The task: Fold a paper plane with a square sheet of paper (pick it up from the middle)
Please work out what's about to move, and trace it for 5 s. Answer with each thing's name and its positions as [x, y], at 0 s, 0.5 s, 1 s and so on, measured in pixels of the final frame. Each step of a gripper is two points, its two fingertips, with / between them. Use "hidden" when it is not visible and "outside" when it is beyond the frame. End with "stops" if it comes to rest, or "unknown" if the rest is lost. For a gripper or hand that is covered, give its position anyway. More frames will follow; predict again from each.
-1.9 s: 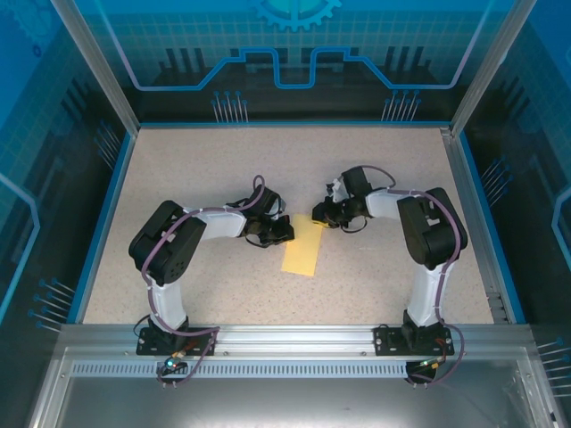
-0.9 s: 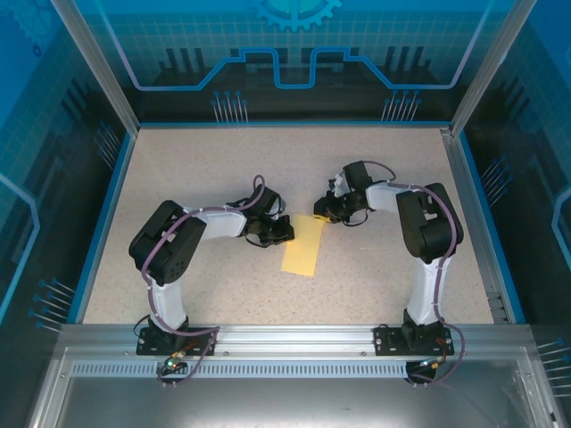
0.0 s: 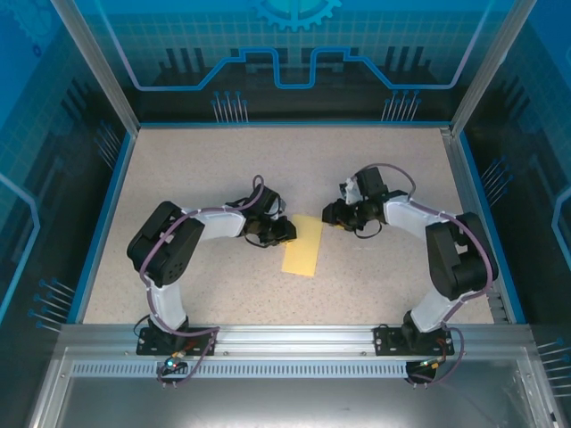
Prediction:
robot's left gripper: [291, 240]/[294, 238] [278, 245]/[288, 241] [279, 247]/[288, 243] [279, 250]/[289, 246] [282, 250]/[291, 246] [283, 250]/[292, 246] [284, 250]/[293, 246] [281, 254]/[292, 249] [279, 259]/[289, 254] [282, 263]/[291, 259] [285, 259]/[294, 255]
robot's right gripper: [322, 220]/[330, 223] [315, 248]/[323, 250] [313, 253]/[319, 254] stops

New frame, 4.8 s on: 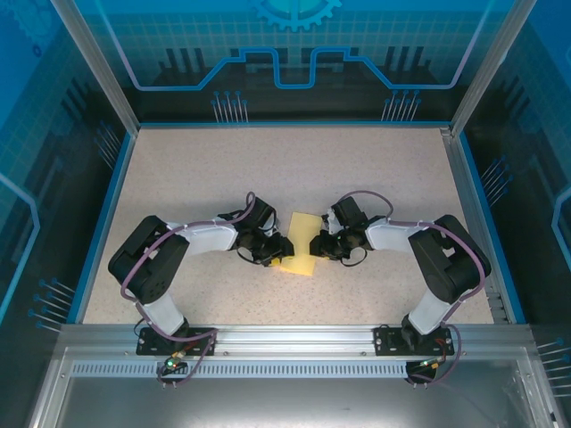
robot's left gripper: [283, 262]/[292, 257] [287, 253]/[295, 248] [294, 244]/[300, 240] [295, 242]/[301, 238] [295, 243]/[301, 239] [294, 244]/[300, 239] [281, 234]/[292, 228] [279, 242]/[290, 236] [284, 249]/[295, 243] [287, 252]/[297, 248] [291, 254]/[300, 250]
robot's right gripper: [311, 253]/[316, 255] [312, 250]/[323, 252] [298, 268]/[314, 259] [277, 273]/[292, 257] [284, 266]/[291, 258] [290, 258]/[290, 258] [301, 256]/[301, 256] [306, 252]/[306, 252] [311, 250]/[312, 250] [311, 244]/[312, 244] [312, 247]/[314, 246]

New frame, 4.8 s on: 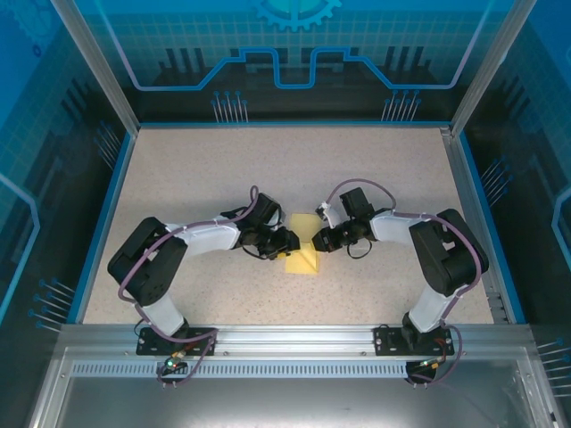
robot's left gripper: [289, 254]/[298, 250] [293, 253]/[302, 249] [295, 252]/[302, 248] [299, 247]/[304, 244] [304, 243]/[305, 242] [305, 244]/[307, 242] [305, 244]/[308, 242] [304, 245]/[308, 243] [305, 244]/[308, 242] [304, 245]/[309, 242] [283, 236]/[293, 231]

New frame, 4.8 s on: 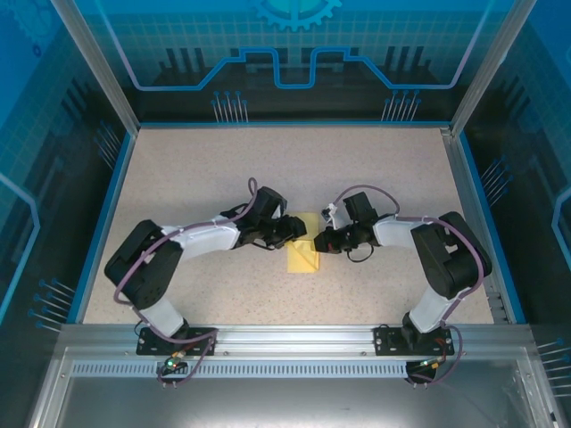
yellow paper sheet: [303, 243] [299, 228] [289, 234] [288, 244] [289, 249] stops
robot's left gripper: [295, 239]/[305, 234] [255, 233]/[268, 226] [242, 234]/[255, 226] [244, 237]/[254, 231] [257, 251]/[266, 246] [269, 251]/[278, 247] [274, 252]/[283, 248] [276, 251]/[284, 248] [277, 251]/[285, 248] [278, 249]/[287, 246] [282, 249]/[288, 247]
robot's right gripper: [312, 248]/[312, 248] [299, 231]/[299, 231] [298, 222]/[298, 222] [289, 254]/[289, 254] [289, 258]/[290, 258] [296, 257]/[296, 257] [299, 258]/[300, 258] stops

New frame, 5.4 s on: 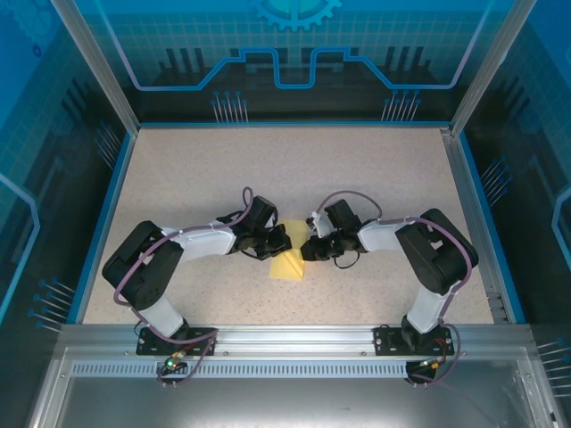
robot's right gripper: [301, 257]/[302, 257] [300, 257]/[302, 257] [300, 257]/[302, 256] [298, 256]/[302, 256] [299, 250]/[303, 250] [292, 265]/[295, 265] [295, 271]/[299, 271] [296, 269]/[300, 269] [297, 275]/[301, 275] [301, 280]/[305, 280] [302, 276]/[304, 276]

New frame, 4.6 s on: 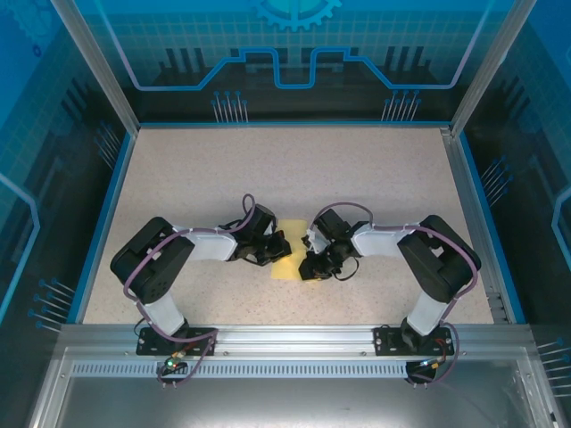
robot's left gripper: [289, 254]/[289, 254] [289, 254]/[289, 254] [289, 254]/[289, 254] [288, 253]/[291, 251] [290, 255]/[291, 255] [284, 250]/[286, 249] [276, 243]/[278, 242] [270, 234]/[273, 233] [283, 252]/[285, 251] stops
robot's right gripper: [301, 280]/[305, 280] [299, 272]/[301, 272] [296, 275]/[297, 275] [296, 275]/[296, 275] [296, 275]/[296, 275] [296, 275]/[296, 275] [296, 275]/[296, 275] [296, 274]/[296, 274] [296, 274]/[296, 274] [292, 264]/[293, 264] [288, 266]/[289, 266]

